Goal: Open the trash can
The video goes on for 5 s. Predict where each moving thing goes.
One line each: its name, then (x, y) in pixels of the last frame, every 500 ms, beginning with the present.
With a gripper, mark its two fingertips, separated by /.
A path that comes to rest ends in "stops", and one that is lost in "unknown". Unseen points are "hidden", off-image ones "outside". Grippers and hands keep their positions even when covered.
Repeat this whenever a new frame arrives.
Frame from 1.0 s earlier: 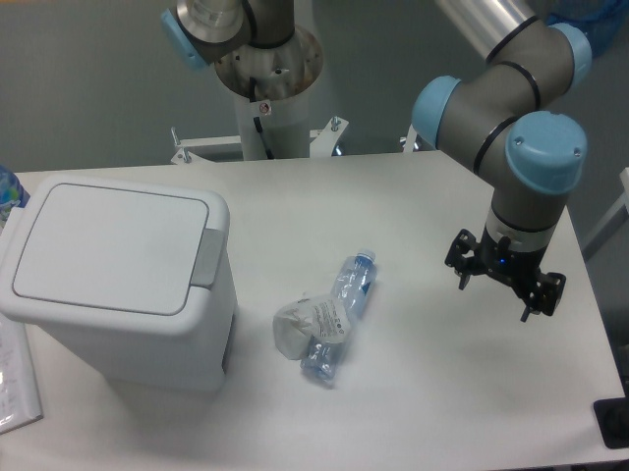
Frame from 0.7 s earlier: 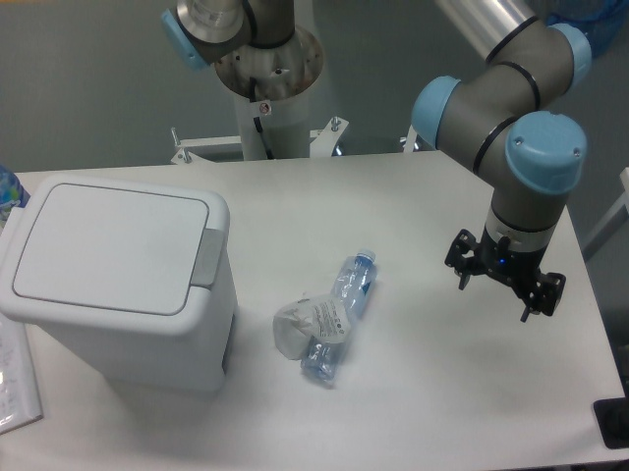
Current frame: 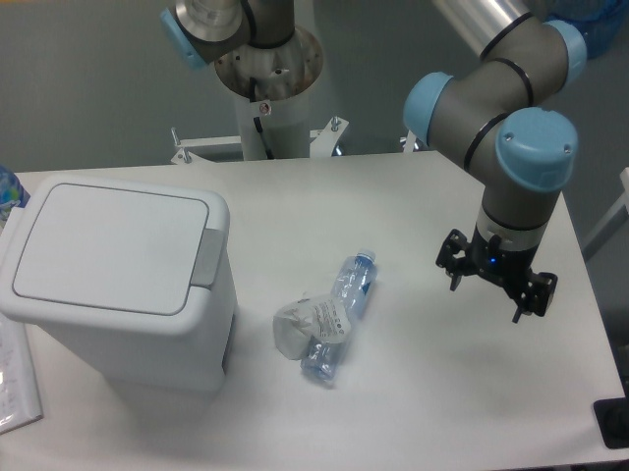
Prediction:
white trash can lid: (111, 248) (111, 248) (111, 248) (111, 248) (111, 248) (111, 248) (106, 244) (62, 211) (26, 201) (21, 201) (21, 201)
gripper: (517, 315)/(459, 286) (481, 324)/(419, 301) (417, 329)/(357, 302) (364, 325)/(300, 296) (304, 291)/(239, 256) (277, 291)/(213, 255) (275, 297)/(212, 260) (274, 297)/(212, 261) (276, 295)/(212, 259) (323, 295)/(256, 262) (446, 292)/(379, 271)

